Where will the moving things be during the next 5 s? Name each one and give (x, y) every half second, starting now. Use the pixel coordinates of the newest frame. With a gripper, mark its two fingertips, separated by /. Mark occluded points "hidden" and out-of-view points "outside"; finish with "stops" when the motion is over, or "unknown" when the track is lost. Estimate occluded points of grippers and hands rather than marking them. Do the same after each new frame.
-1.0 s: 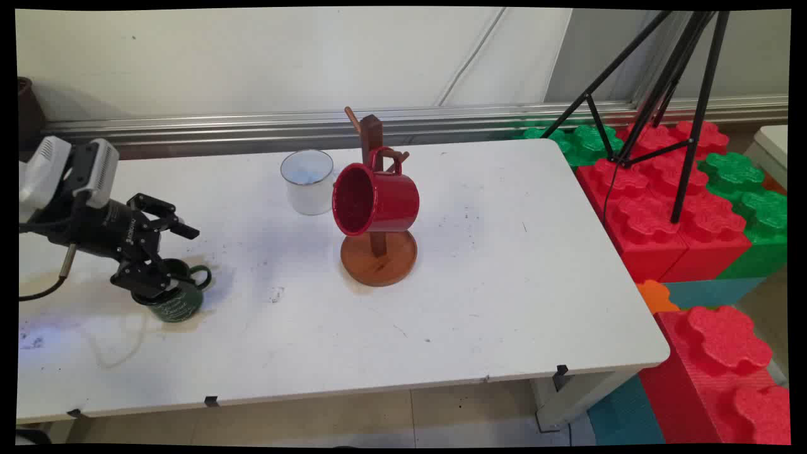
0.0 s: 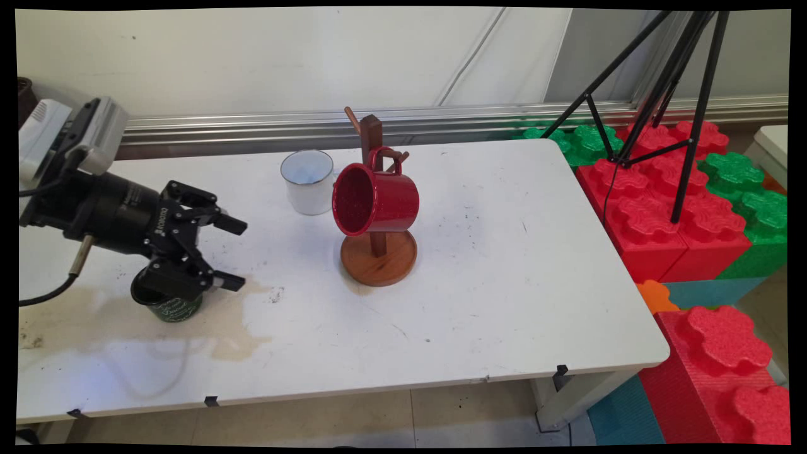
red mug: (376, 198) (376, 198) (376, 198) (376, 198) (376, 198) (376, 198) (376, 198) (376, 198) (378, 198) (386, 198) (392, 197)
robot gripper: (242, 284)/(245, 228) (274, 278)/(269, 223) (305, 270)/(291, 218) (333, 258)/(312, 212) (360, 246)/(334, 206) (386, 237)/(354, 202) (406, 235)/(371, 203) (423, 234)/(385, 203) (423, 229)/(393, 206) (412, 219)/(406, 213) (418, 219)/(412, 212)

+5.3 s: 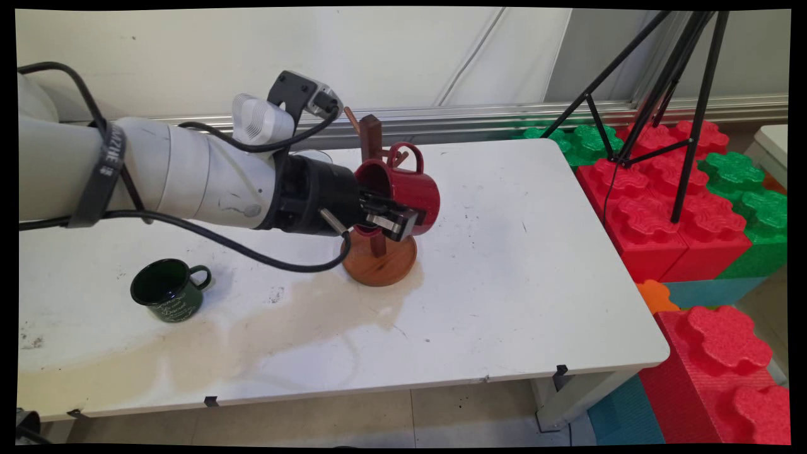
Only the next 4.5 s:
red mug: (396, 197) (394, 208) (378, 220) (334, 236) (284, 239) (245, 219) (240, 205) (247, 208) (250, 222) (248, 232)
robot gripper: (422, 218)/(416, 212) (418, 234)/(412, 227) (396, 254)/(392, 246) (342, 276)/(340, 267) (284, 279)/(284, 270) (244, 255)/(244, 247) (240, 236)/(240, 229) (245, 236)/(245, 228) (244, 246)/(244, 238) (241, 253)/(242, 246)

